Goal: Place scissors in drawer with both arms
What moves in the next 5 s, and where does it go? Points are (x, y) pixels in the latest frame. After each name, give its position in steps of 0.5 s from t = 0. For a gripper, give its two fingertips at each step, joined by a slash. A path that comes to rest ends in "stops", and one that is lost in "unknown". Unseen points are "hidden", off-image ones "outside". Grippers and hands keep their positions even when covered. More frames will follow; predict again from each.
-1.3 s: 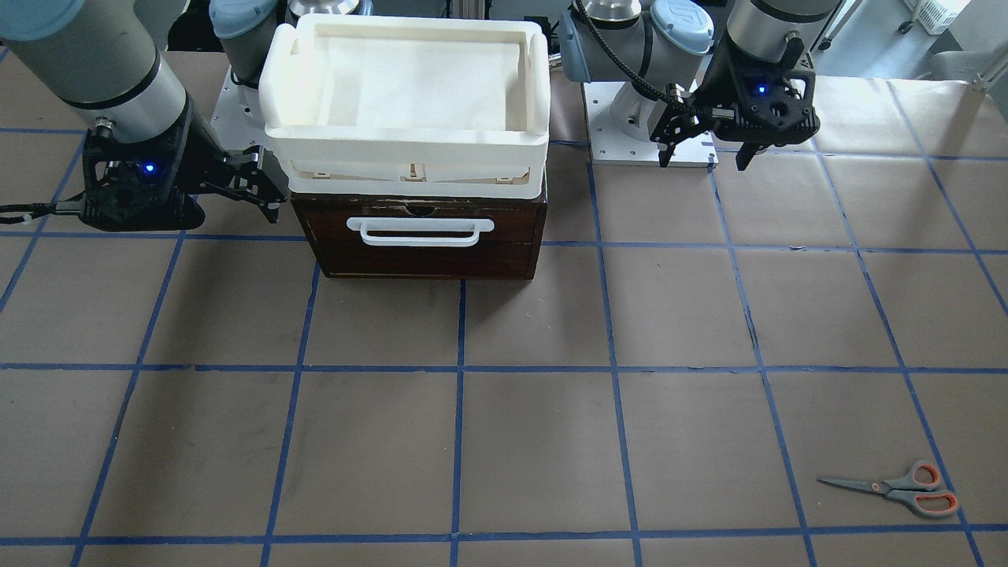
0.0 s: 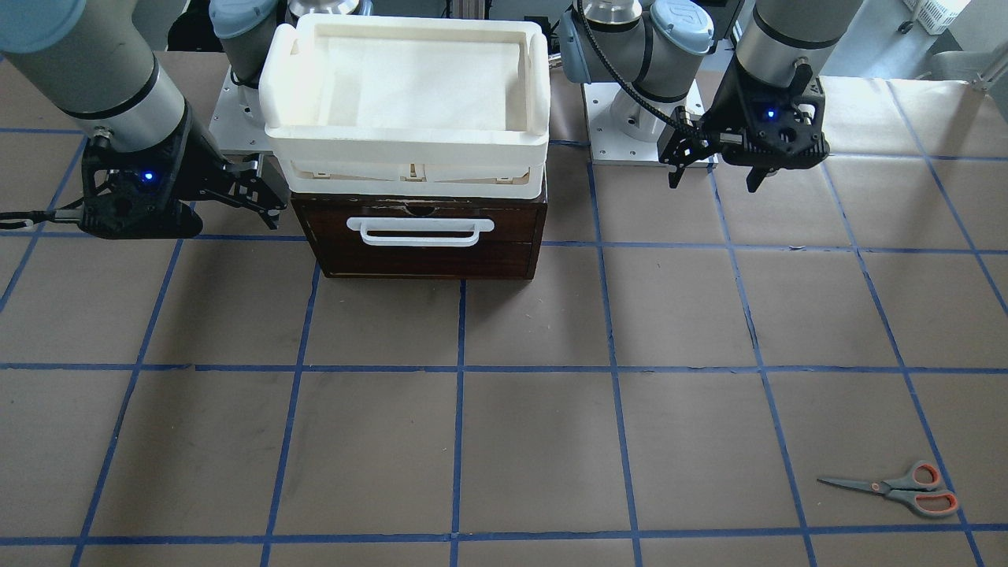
robot's left gripper: (744, 188)/(673, 184) (784, 238)/(712, 217) (847, 306)/(785, 266) (880, 355)/(827, 306) (909, 404)/(867, 349) (910, 448)/(876, 390) (909, 483)/(878, 425) (903, 501)/(874, 442) (901, 508)/(875, 451) (895, 509)/(871, 456) (888, 498)/(879, 475)
robot's right gripper: (273, 219)/(194, 219) (272, 230)/(192, 231) (311, 235)/(231, 247) (383, 242)/(321, 281) (391, 239)/(348, 291) (395, 232)/(369, 292) (405, 230)/(388, 290) (419, 239)/(409, 300) (417, 233)/(412, 294) (414, 225)/(408, 286) (413, 225)/(407, 285)

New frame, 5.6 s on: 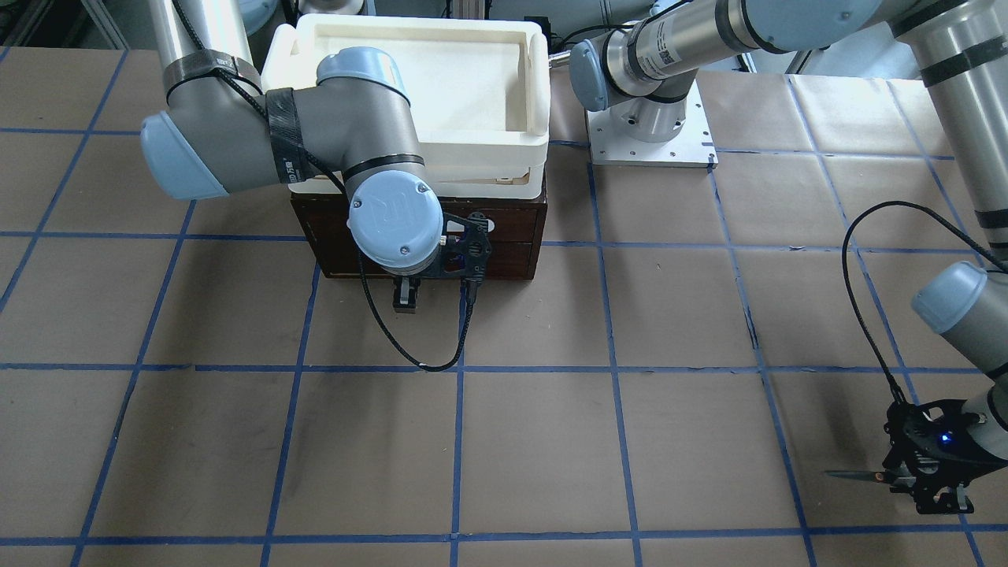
orange-handled scissors: (902, 480) (880, 453) (858, 427) (856, 426) stops
wooden drawer with white handle: (421, 205) (421, 205) (421, 205) (421, 209) (421, 212) (421, 220) (421, 231) (419, 240) (418, 250) (418, 259) (417, 265)
robot's left gripper: (890, 494)/(881, 470) (860, 471)/(852, 446) (851, 443)/(844, 417) (846, 441)/(840, 416) (845, 441)/(839, 416) (844, 442)/(838, 416) (845, 442)/(838, 416) (845, 442)/(838, 416) (844, 442)/(838, 416) (843, 441)/(837, 416) (853, 437)/(847, 411)
robot's right gripper: (414, 224)/(408, 283) (413, 224)/(409, 282) (412, 234)/(408, 292) (414, 240)/(410, 298) (418, 253)/(414, 311) (420, 269)/(417, 328) (422, 291)/(419, 352) (419, 301)/(415, 362) (411, 317)/(406, 379) (413, 331)/(408, 393) (415, 344)/(410, 408)

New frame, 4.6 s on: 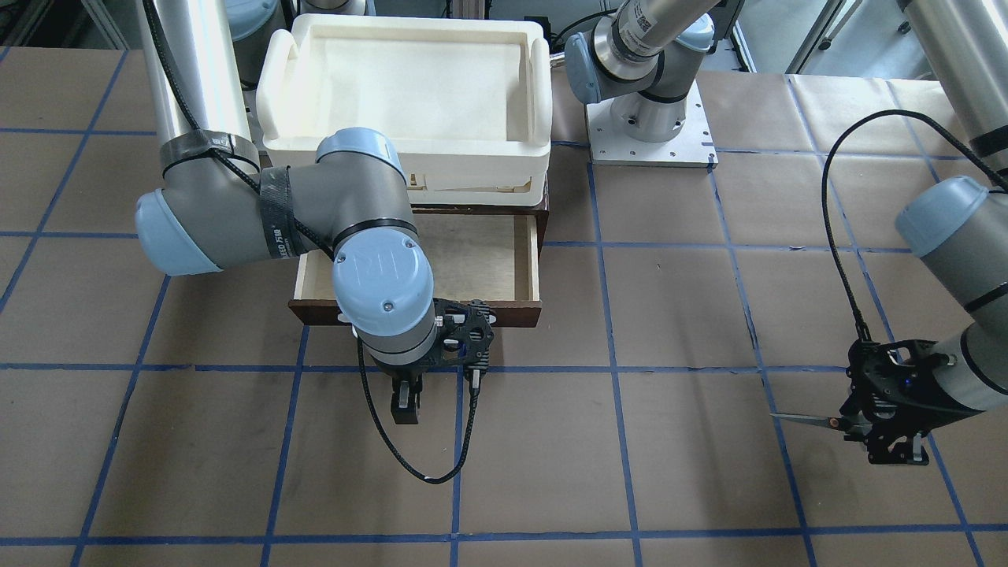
orange-handled scissors: (852, 424) (856, 417) (859, 411) (855, 407) (849, 405) (814, 391) (742, 366) (656, 335) (579, 301) (536, 283) (498, 266)
robot's left gripper: (844, 441)/(838, 415) (855, 435)/(849, 409) (852, 425)/(846, 400) (848, 421)/(842, 395) (839, 422)/(834, 397) (820, 409)/(815, 383) (745, 383)/(741, 356) (643, 353)/(643, 327) (569, 318)/(572, 293) (515, 285)/(519, 261) (481, 270)/(487, 248)
robot's right gripper: (414, 335)/(409, 398) (415, 345)/(410, 409) (413, 347)/(407, 411) (412, 347)/(405, 412) (411, 327)/(401, 393) (392, 265)/(368, 332) (345, 215)/(290, 273) (324, 197)/(245, 237) (293, 183)/(205, 205) (277, 179)/(187, 193) (274, 183)/(185, 189)

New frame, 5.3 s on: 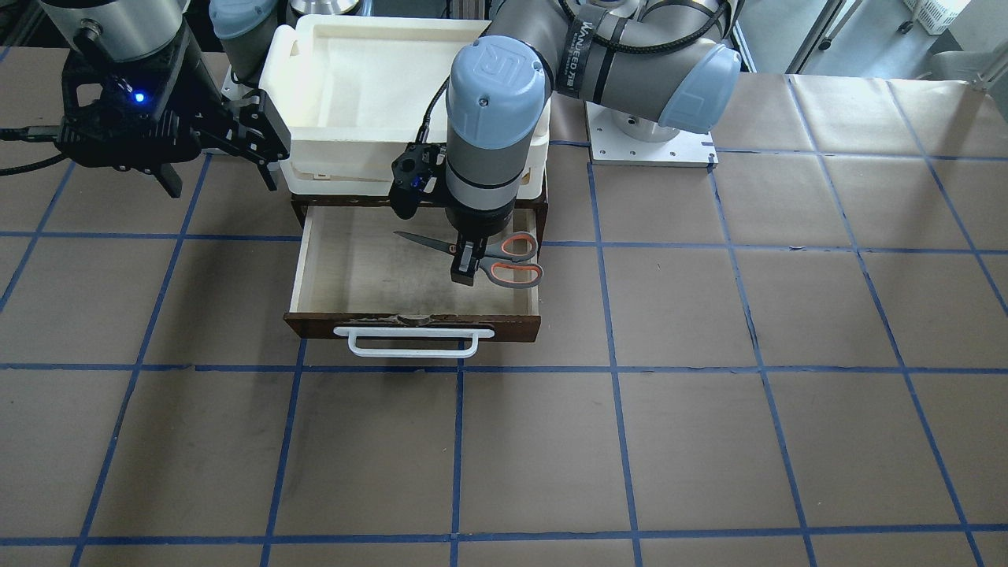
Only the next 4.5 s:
orange-handled scissors: (474, 255) (467, 261) (461, 267) (461, 274) (460, 281) stops
robot's left gripper: (468, 267)/(475, 246) (457, 275)/(464, 253) (448, 285)/(461, 240) (477, 282)/(475, 223) (589, 274)/(535, 228) (689, 259)/(613, 237) (747, 250)/(671, 242) (741, 228)/(668, 228) (741, 217)/(669, 220) (741, 217)/(669, 220)

